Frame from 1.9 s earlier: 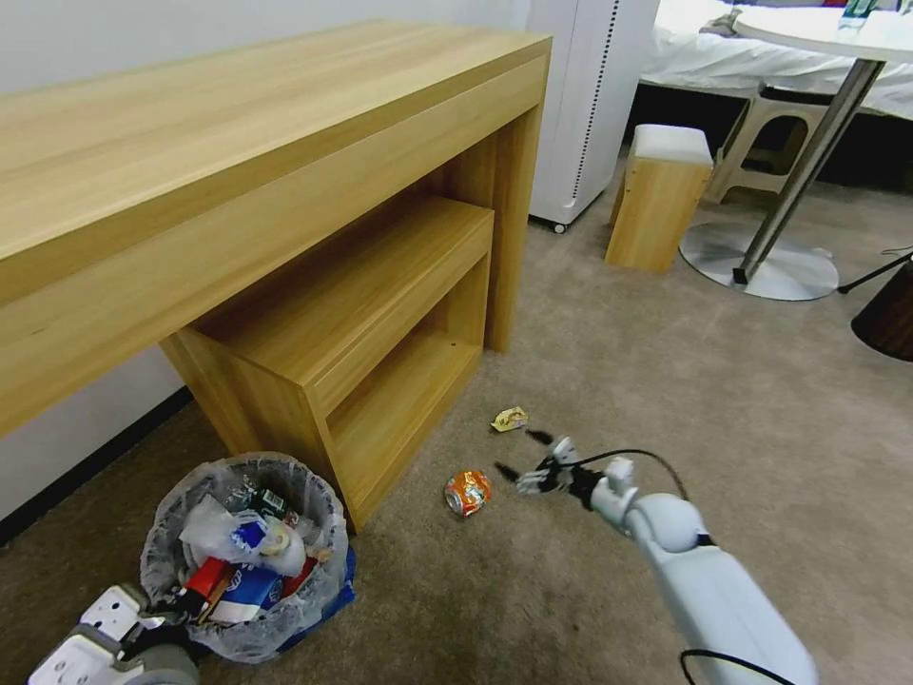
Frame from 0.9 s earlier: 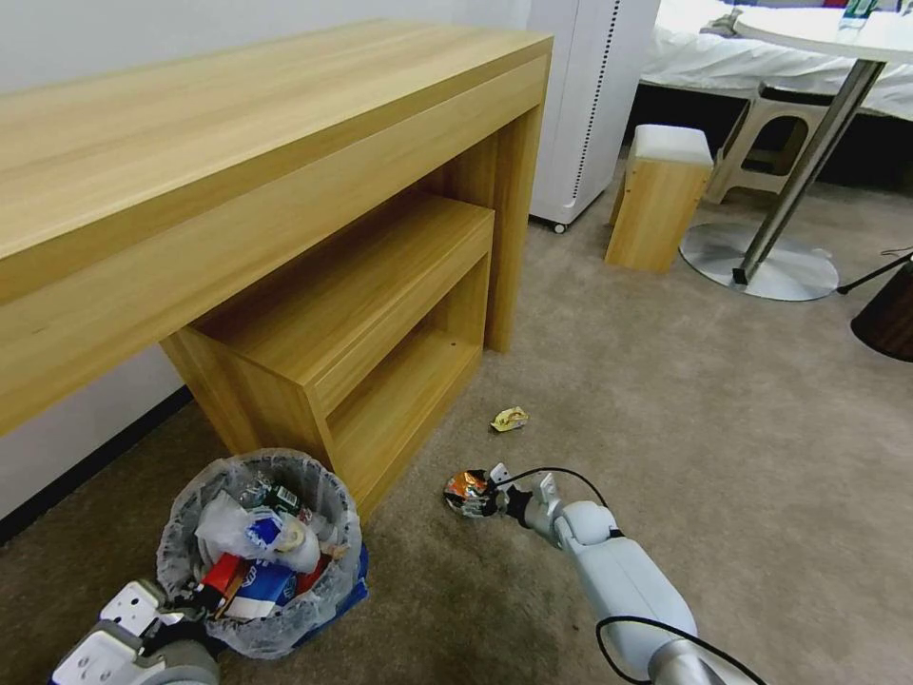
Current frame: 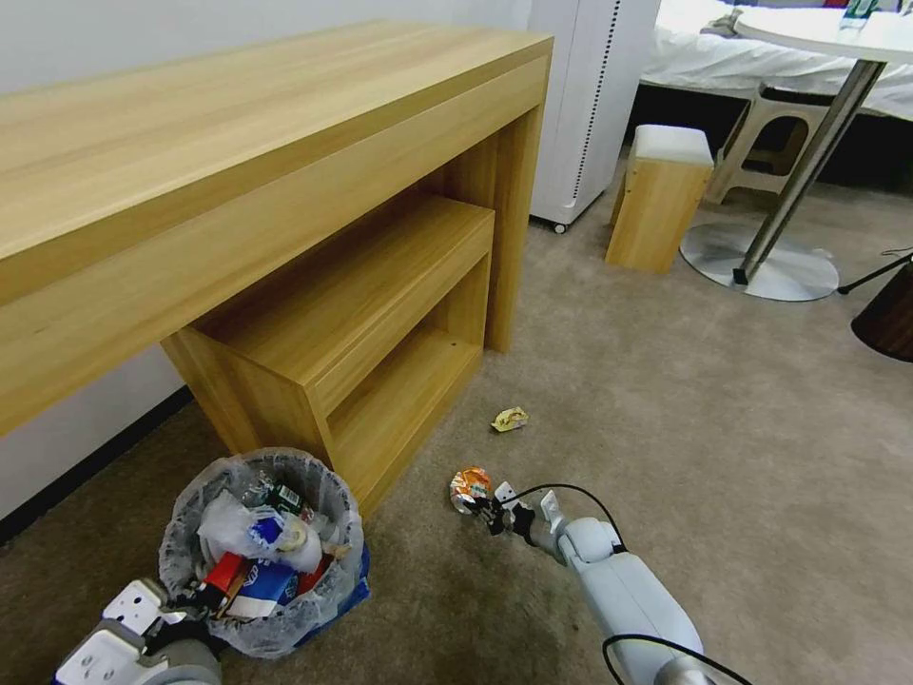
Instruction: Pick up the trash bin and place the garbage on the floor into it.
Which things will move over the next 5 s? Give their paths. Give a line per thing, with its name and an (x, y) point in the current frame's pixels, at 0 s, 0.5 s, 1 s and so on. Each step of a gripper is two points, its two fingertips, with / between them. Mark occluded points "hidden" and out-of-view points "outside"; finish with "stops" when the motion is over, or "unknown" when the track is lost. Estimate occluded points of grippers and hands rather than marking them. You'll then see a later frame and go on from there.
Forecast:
blue trash bin with plastic liner: (264, 552) (279, 561) (293, 565) (296, 565) (296, 563) (299, 576) (365, 574) (440, 567) (473, 553) (500, 536) (495, 539)
crushed orange soda can: (471, 490) (427, 480) (355, 483) (320, 499) (323, 509) (327, 521) (392, 522) (472, 533) (509, 539) (535, 540) (528, 549)
robot's left gripper: (194, 585)/(194, 584) (208, 593)/(209, 593) (224, 598)/(224, 597) (230, 596)/(230, 596) (227, 595)/(228, 594) (221, 608)/(221, 608) (261, 637)/(261, 636) (375, 569)/(375, 569) (397, 538)/(397, 538) (439, 508)/(439, 508) (434, 486)/(434, 486)
robot's right gripper: (470, 503)/(468, 505) (434, 493)/(432, 496) (368, 507)/(367, 513) (325, 518)/(323, 529) (349, 488)/(340, 538) (479, 366)/(446, 411) (519, 347)/(481, 386) (525, 356)/(488, 392) (527, 361)/(493, 399) (542, 361)/(508, 400) (534, 367)/(502, 405)

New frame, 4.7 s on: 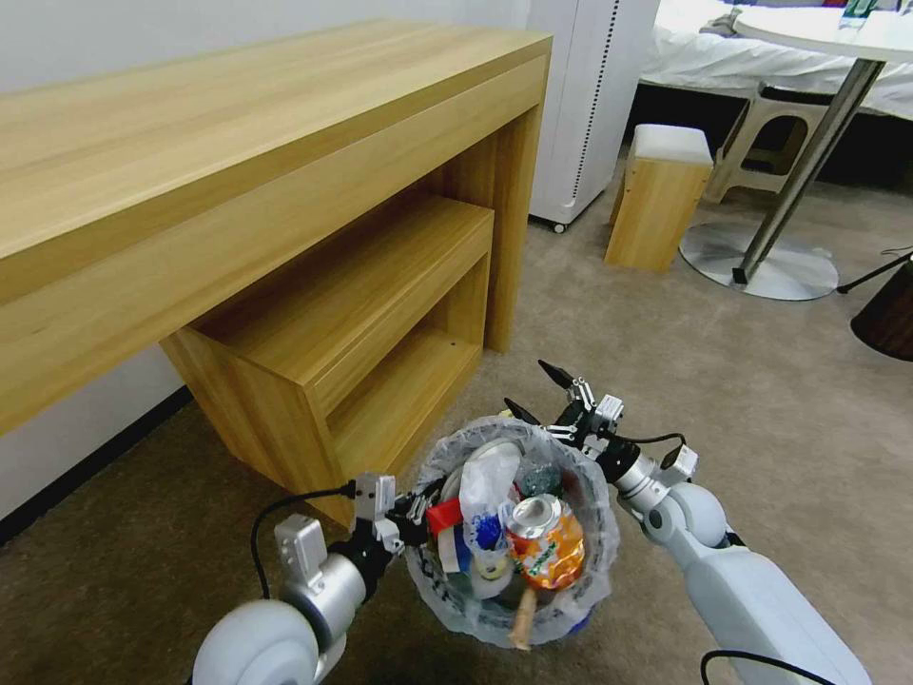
blue trash bin with plastic liner: (514, 532) (483, 544) (458, 554) (477, 565) (482, 561) (479, 558) (476, 557) (469, 557) (445, 553) (421, 549) (416, 551)
crushed orange soda can: (546, 542) (516, 553) (491, 562) (512, 574) (516, 570) (512, 566) (509, 564) (503, 564) (480, 558) (456, 552) (452, 554)
robot's left gripper: (444, 483)/(444, 483) (419, 491)/(419, 491) (407, 505)/(407, 505) (427, 512)/(427, 512) (427, 506)/(428, 506) (427, 504)/(427, 504) (420, 505)/(420, 505) (421, 505)/(421, 505) (399, 501)/(399, 501) (369, 503)/(369, 503) (365, 506)/(365, 506)
robot's right gripper: (541, 365)/(508, 404) (533, 366)/(502, 407) (545, 353)/(520, 408) (556, 360)/(531, 418) (553, 362)/(528, 419) (553, 364)/(528, 419) (548, 363)/(523, 418) (550, 363)/(525, 417) (550, 359)/(524, 414) stops

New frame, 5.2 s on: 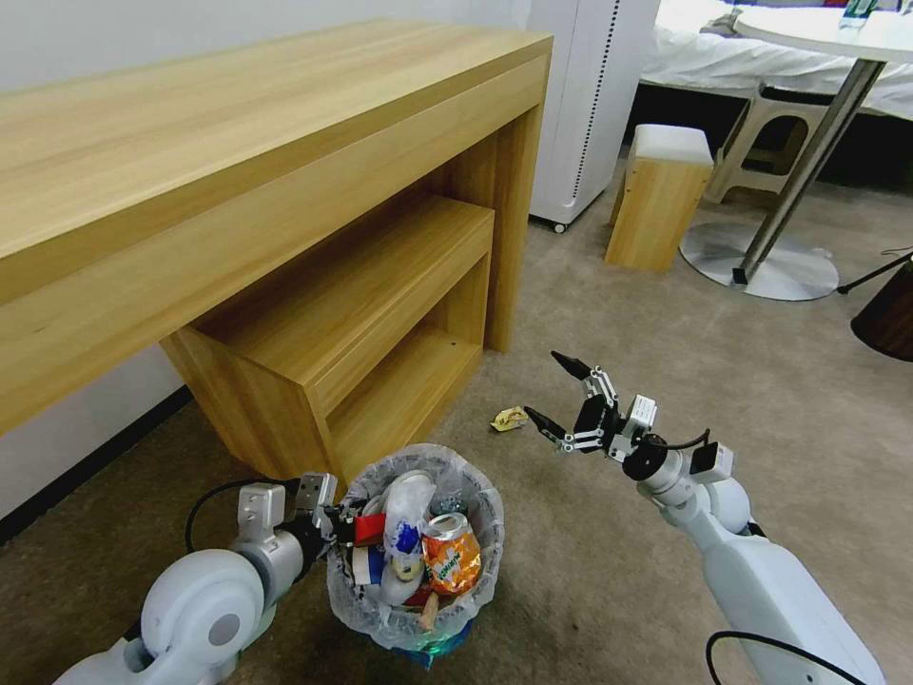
blue trash bin with plastic liner: (415, 552) (415, 557) (417, 562) (421, 568) (425, 573) (430, 573) (434, 572) stops
crushed orange soda can: (451, 555) (451, 559) (452, 565) (457, 573) (462, 581) (467, 581) (471, 578) stops
yellow snack wrapper: (509, 420) (509, 420) (509, 427) (511, 434) (513, 442) stops
robot's left gripper: (364, 506)/(364, 506) (364, 510)/(364, 510) (365, 513)/(365, 513) (366, 517)/(366, 517) (371, 528)/(371, 528) (378, 525)/(378, 525) (382, 522)/(382, 522) stops
robot's right gripper: (554, 357)/(528, 412) (550, 359)/(526, 416) (547, 362)/(525, 420) (548, 362)/(524, 418) (543, 372)/(518, 418) (564, 408)/(538, 439) (541, 422)/(515, 451) (560, 427)/(529, 451) (562, 425)/(528, 446) (562, 427)/(527, 445) (554, 424)/(520, 442)

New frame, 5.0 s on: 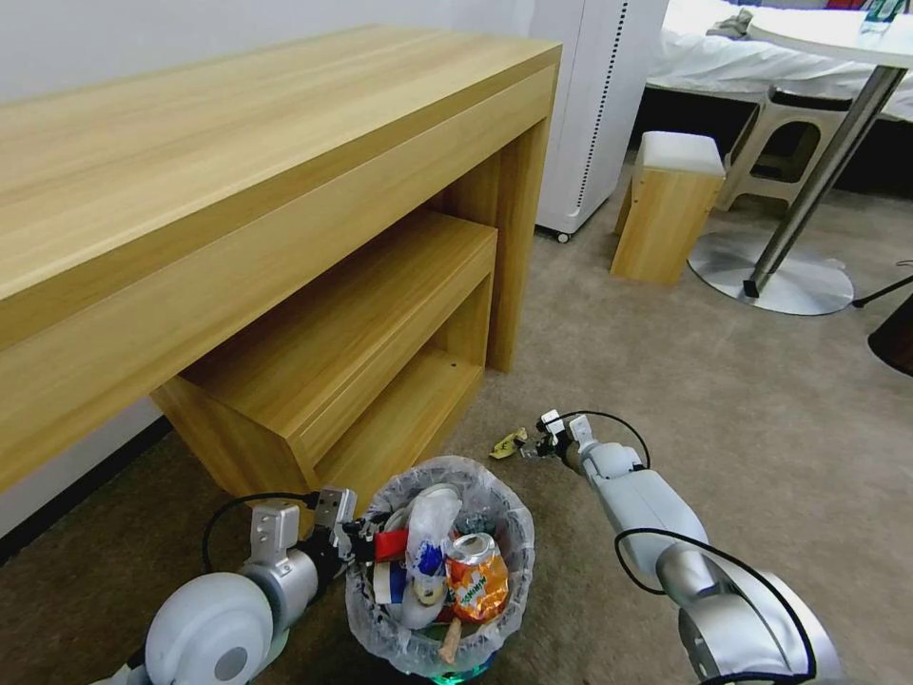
crushed orange soda can: (476, 578) (475, 580) (474, 581) (475, 582) (476, 582) (475, 584) (476, 585) (481, 583) (483, 580) (487, 573) (491, 564)
yellow snack wrapper: (508, 444) (513, 445) (519, 445) (525, 444) (528, 441) (524, 427) (464, 428) (432, 487) (439, 506) (450, 504) (456, 502)
robot's left gripper: (387, 518)/(387, 518) (385, 522)/(385, 522) (385, 521)/(385, 522) (386, 523)/(386, 523) (386, 524)/(386, 524) (383, 525)/(384, 525) (387, 527)/(387, 527) (387, 528)/(388, 528) (389, 525)/(389, 525) (392, 526)/(393, 526) (405, 525)/(405, 525)
robot's right gripper: (554, 424)/(520, 442) (548, 426)/(514, 443) (553, 433)/(518, 450) (556, 436)/(521, 452) (552, 442)/(534, 450) (527, 430)/(526, 430) (464, 424)/(464, 424) (438, 495)/(438, 495) (451, 480)/(458, 508) (481, 394)/(503, 461) (493, 395)/(515, 464)

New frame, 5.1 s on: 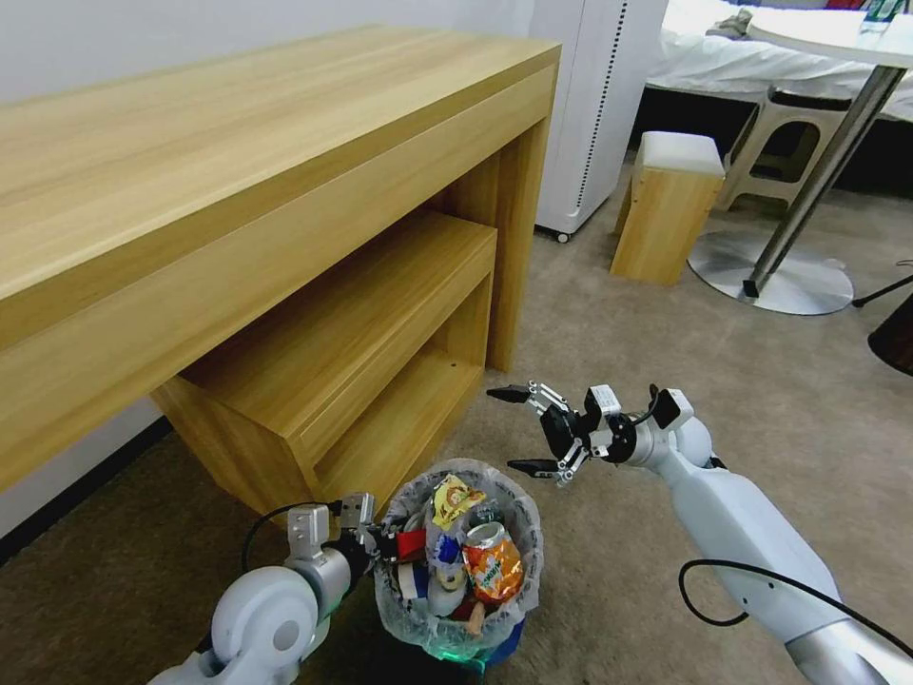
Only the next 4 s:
robot's left gripper: (405, 524)/(405, 524) (406, 527)/(409, 527) (388, 526)/(423, 528) (312, 479)/(379, 496) (303, 499)/(371, 522) (187, 469)/(265, 494) (112, 426)/(209, 440) (153, 418)/(242, 421) (151, 419)/(239, 422)
robot's right gripper: (491, 395)/(513, 465) (497, 396)/(518, 465) (502, 394)/(523, 462) (538, 336)/(516, 393) (605, 319)/(563, 367) (643, 351)/(592, 388) (643, 369)/(590, 399) (695, 371)/(637, 386) (695, 378)/(638, 393)

